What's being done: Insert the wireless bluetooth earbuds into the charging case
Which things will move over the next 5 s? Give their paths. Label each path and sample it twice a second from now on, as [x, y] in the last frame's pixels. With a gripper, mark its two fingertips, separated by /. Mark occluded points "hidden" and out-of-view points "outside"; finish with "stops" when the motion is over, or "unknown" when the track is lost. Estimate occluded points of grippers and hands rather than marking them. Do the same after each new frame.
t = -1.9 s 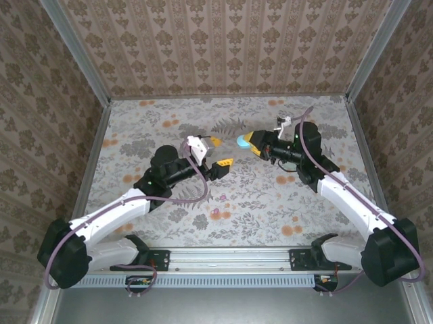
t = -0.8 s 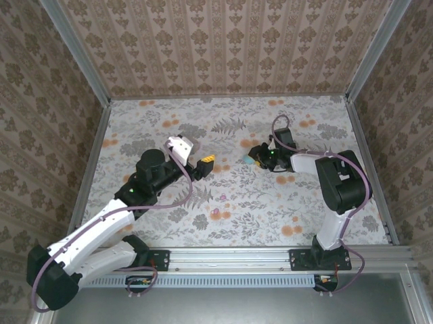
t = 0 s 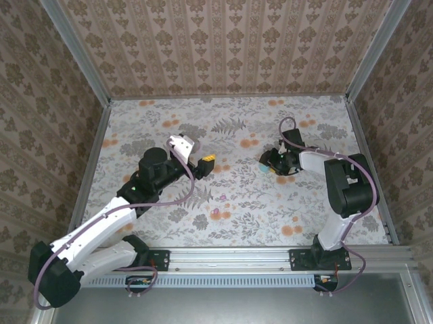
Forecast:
pink charging case: [193, 146] [193, 146] [193, 146] [193, 146] hidden [193, 146] [196, 147] [198, 147] [205, 154] [208, 158] [208, 159]
robot's left gripper: [197, 142]/[214, 155] [197, 142]/[214, 154] [196, 143]/[213, 154] [195, 143]/[212, 154] [179, 139]/[197, 142] [170, 140]/[184, 135] [182, 143]/[192, 139] [194, 145]/[202, 142] [210, 147]/[216, 144] [208, 151]/[214, 148] [194, 145]/[201, 141]
robot's right gripper: [261, 162]/[269, 168] [265, 158]/[274, 164] [259, 166]/[268, 172] [254, 165]/[264, 171] [243, 159]/[253, 162] [220, 154]/[229, 148] [217, 153]/[224, 145] [218, 155]/[224, 146] [218, 157]/[223, 148] [215, 160]/[224, 155] [210, 170]/[219, 162]

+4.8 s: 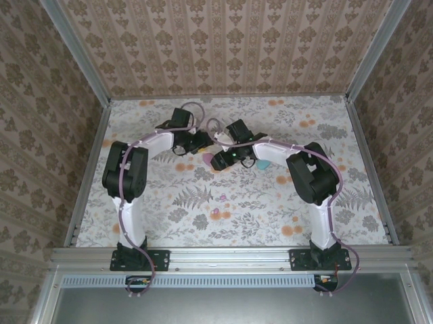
pink charging case: [208, 159] [208, 159] [208, 159] [214, 155] [221, 155] [225, 151] [225, 150] stops
robot's left gripper: [206, 148]/[212, 144] [184, 144]/[191, 139] [180, 145]/[187, 140] [178, 139]/[186, 135] [205, 142]/[214, 141] [213, 151]/[222, 150] [219, 151]/[222, 150] [218, 150]/[220, 148] [218, 146]/[219, 144] [218, 146]/[219, 144] [207, 144]/[217, 151]
robot's right gripper: [213, 165]/[221, 159] [208, 167]/[216, 158] [207, 165]/[212, 160] [211, 170]/[215, 165] [219, 163]/[222, 155] [221, 160]/[224, 151] [222, 159]/[226, 150] [227, 162]/[234, 147] [225, 154]/[230, 140] [225, 151]/[228, 142] [227, 151]/[229, 143]

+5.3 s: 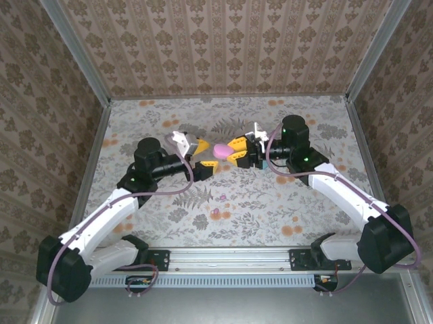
pink charging case: [223, 151] [223, 151] [223, 150] [223, 150] [223, 149] [223, 148] [222, 148] [221, 147] [219, 144] [201, 143] [191, 144]
robot's left gripper: [210, 146]/[218, 163] [216, 144]/[221, 160] [220, 146]/[223, 160] [221, 146]/[224, 159] [222, 147]/[225, 157] [223, 148]/[224, 157] [222, 148]/[224, 156] [222, 149]/[224, 157] [218, 146]/[221, 154] [200, 145]/[206, 151] [190, 147]/[196, 154]
robot's right gripper: [228, 156]/[228, 148] [227, 157]/[227, 149] [227, 156]/[227, 148] [227, 155]/[227, 147] [227, 155]/[227, 146] [227, 156]/[227, 145] [228, 154]/[229, 141] [228, 144]/[232, 132] [233, 136]/[239, 127] [245, 163]/[252, 164] [221, 193]/[230, 193]

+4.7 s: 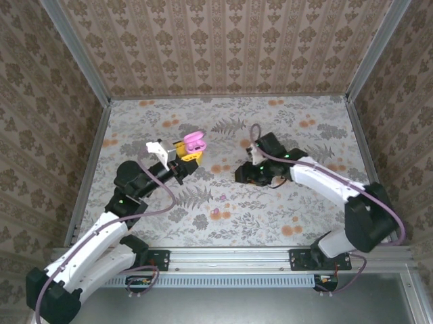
robot's left gripper: [194, 145]/[200, 152] [188, 149]/[194, 156] [185, 150]/[191, 157] [187, 150]/[193, 156] [187, 150]/[193, 156] [187, 149]/[194, 156] [187, 149]/[194, 156] [187, 149]/[193, 155] [187, 149]/[193, 155] [189, 148]/[196, 154] [186, 145]/[193, 151]
robot's right gripper: [236, 180]/[244, 182] [211, 189]/[220, 187] [211, 194]/[218, 190] [214, 199]/[222, 194] [218, 200]/[224, 195] [219, 197]/[226, 193] [218, 198]/[225, 194] [220, 198]/[226, 194] [221, 197]/[226, 194] [226, 172]/[230, 173] [219, 193]/[226, 189]

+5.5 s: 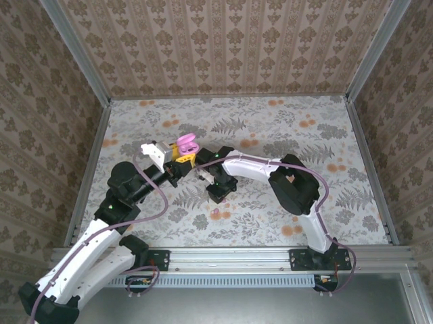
pink charging case: [187, 144] [187, 144] [187, 144] [187, 144] [189, 143] [195, 145] [198, 146] [199, 146] [205, 147] [212, 148] [213, 148]
pink earbud: [223, 200] [223, 200] [224, 200] [225, 199] [228, 181] [230, 162] [228, 156] [227, 151] [221, 150] [213, 150] [212, 150]
robot's left gripper: [186, 147]/[193, 153] [186, 147]/[193, 153] [186, 147]/[193, 153] [186, 147]/[193, 153] [187, 146]/[194, 152] [194, 148]/[200, 153] [197, 149]/[203, 155] [197, 149]/[203, 155] [203, 151]/[209, 157] [211, 150]/[216, 157] [212, 150]/[217, 157]
robot's right gripper: [219, 200]/[225, 194] [221, 200]/[225, 196] [221, 200]/[226, 196] [223, 199]/[226, 196] [226, 175]/[229, 176] [228, 156]/[229, 158] [225, 149]/[226, 152] [226, 145]/[227, 149] [226, 140]/[228, 142] [215, 144]/[217, 145] [211, 146]/[213, 146]

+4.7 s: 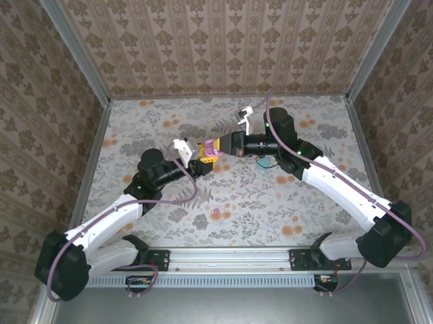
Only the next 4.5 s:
pink charging case: [212, 148] [213, 148] [213, 148] [212, 147] [212, 147] [212, 146] [208, 143] [195, 139] [180, 140] [178, 143]
pink earbud: [212, 150] [211, 150] [210, 150] [209, 149] hidden hidden hidden [192, 144] [178, 145] [175, 148]
robot's left gripper: [212, 150]/[217, 157] [212, 150]/[217, 157] [213, 150]/[217, 157] [212, 149]/[217, 156] [212, 148]/[217, 155] [212, 148]/[216, 155] [211, 147]/[216, 153] [193, 141]/[200, 146] [177, 143]/[184, 149] [176, 146]/[183, 151]
robot's right gripper: [213, 145]/[216, 146] [211, 146]/[213, 147] [209, 146]/[212, 147] [207, 144]/[210, 144] [206, 145]/[210, 145] [207, 144]/[212, 144] [210, 145]/[217, 144] [235, 162]/[243, 161] [221, 206]/[229, 207] [214, 211]/[222, 212]

